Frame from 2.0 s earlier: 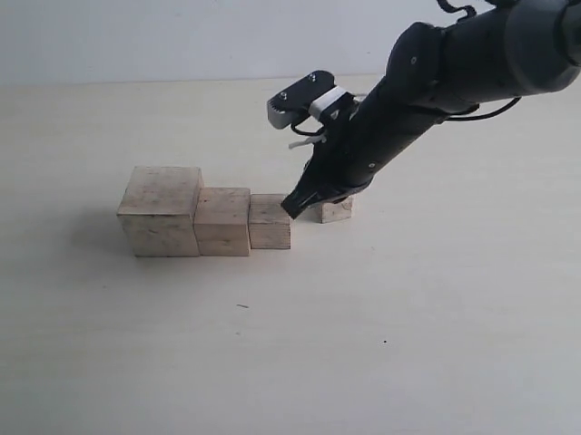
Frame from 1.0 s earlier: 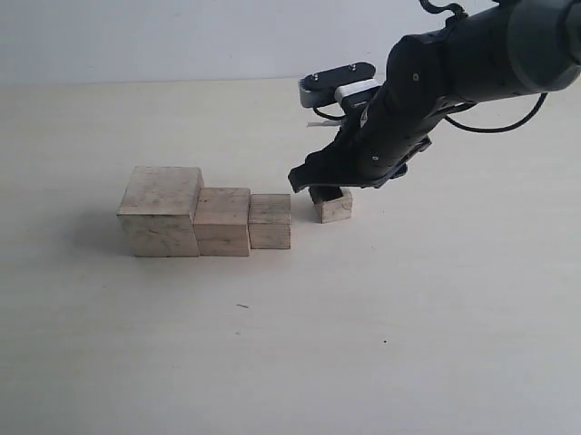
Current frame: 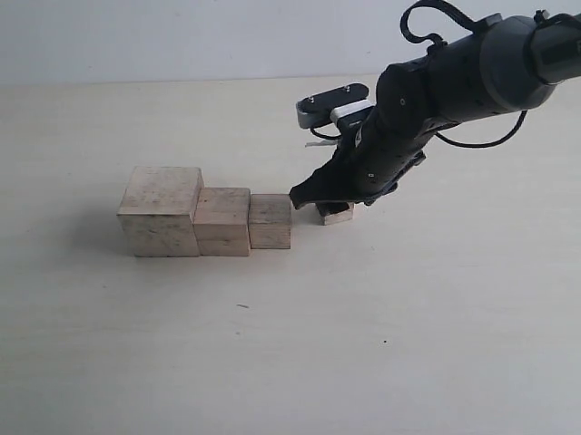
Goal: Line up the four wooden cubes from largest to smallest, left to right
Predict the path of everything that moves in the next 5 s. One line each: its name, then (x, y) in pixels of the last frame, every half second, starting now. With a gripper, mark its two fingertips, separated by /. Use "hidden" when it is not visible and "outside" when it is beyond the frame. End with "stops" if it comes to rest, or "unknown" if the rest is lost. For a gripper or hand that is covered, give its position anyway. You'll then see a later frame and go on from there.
smallest wooden cube: (334, 203) (344, 213) (344, 200) (339, 207) (330, 216) (320, 215) (315, 213) (307, 218) (315, 221) stops
robot's right gripper: (320, 210)/(352, 198) (363, 234)/(369, 198) (349, 215)/(352, 179) (358, 224)/(354, 190) (339, 222)/(331, 187) (334, 236)/(327, 202) (326, 230)/(320, 196) (318, 236)/(312, 202) (325, 238)/(321, 204) (319, 234)/(317, 201) (317, 238)/(319, 197)

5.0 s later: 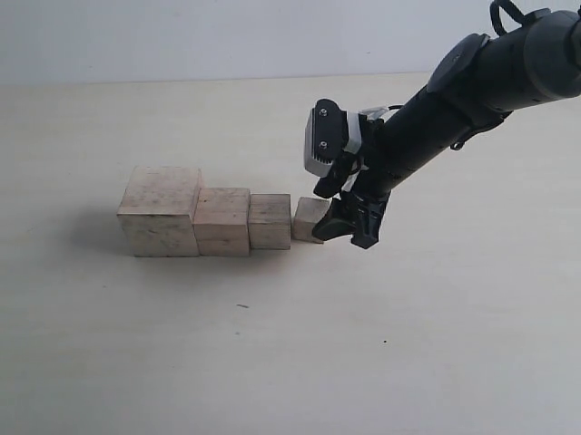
robot's right gripper: (317, 238)/(319, 197) (311, 210)/(323, 171) (331, 158)/(332, 158) (312, 177)/(313, 177) (305, 199)/(305, 199) (330, 162)/(330, 162) (345, 230)/(345, 230) (338, 231)/(338, 231) (329, 224)/(329, 224) (331, 227)/(331, 227) (328, 231)/(329, 231)

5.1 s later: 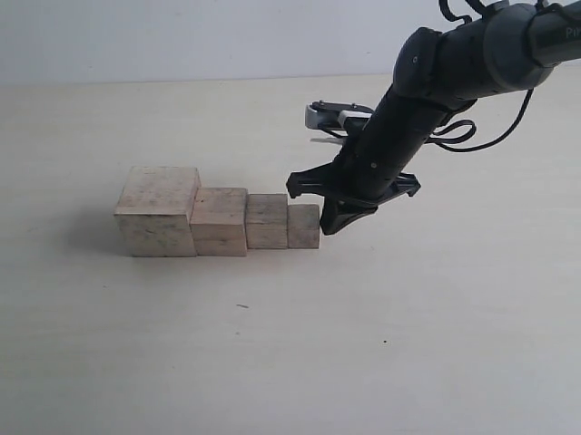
robot's right gripper: (324, 230)/(325, 230) (323, 227)/(324, 227) (348, 132)/(348, 132) (417, 29)/(417, 29) outside outside outside outside outside outside outside

